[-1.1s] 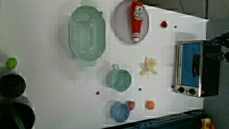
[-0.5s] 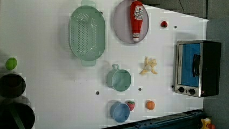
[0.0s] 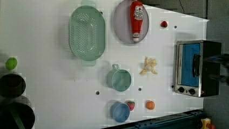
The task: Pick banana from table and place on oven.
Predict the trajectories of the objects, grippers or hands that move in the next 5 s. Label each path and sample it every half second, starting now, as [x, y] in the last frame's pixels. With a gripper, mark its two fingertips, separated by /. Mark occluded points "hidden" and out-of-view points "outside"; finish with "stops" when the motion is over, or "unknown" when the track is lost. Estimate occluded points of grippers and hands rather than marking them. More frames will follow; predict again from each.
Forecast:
peeled toy banana: [149, 66] [149, 66] [149, 66] [149, 67] [150, 67] [157, 64] [186, 63] [217, 58] [220, 69] [215, 75] [212, 71]
black robot gripper: [204, 60]/[209, 76] [161, 67]/[169, 79] [157, 62]/[164, 73] [152, 64]/[157, 72] [150, 66]/[153, 70] [158, 63]/[161, 67] [188, 60]/[191, 65] [221, 57]/[224, 62] [222, 67]/[225, 72] [217, 72]/[220, 77] [214, 68]/[219, 75]

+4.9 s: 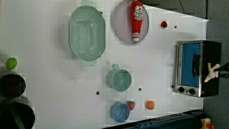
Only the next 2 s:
peeled toy banana: [212, 73] [211, 67] stops
black robot gripper: [215, 69]/[219, 75] [213, 63]/[220, 75] [209, 63]/[215, 74] [210, 60]/[215, 73] [219, 57]/[220, 71]

